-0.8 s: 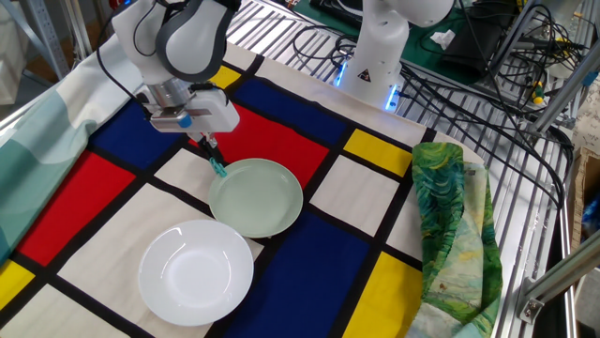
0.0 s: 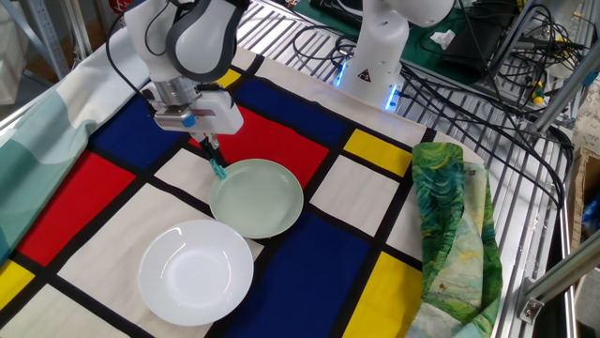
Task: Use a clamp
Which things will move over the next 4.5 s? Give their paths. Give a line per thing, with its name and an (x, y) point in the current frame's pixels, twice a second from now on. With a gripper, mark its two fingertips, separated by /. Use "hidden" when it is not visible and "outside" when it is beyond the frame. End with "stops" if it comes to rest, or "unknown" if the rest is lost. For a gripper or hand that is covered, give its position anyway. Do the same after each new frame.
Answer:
gripper: (218, 164)/(221, 164) (218, 164)/(221, 164) (218, 164)/(221, 164) (210, 163)/(230, 165) (202, 154)/(233, 159) (200, 138)/(229, 146) (207, 125)/(224, 131) (228, 132)/(243, 140) (245, 151)/(259, 159) (248, 156)/(262, 162)

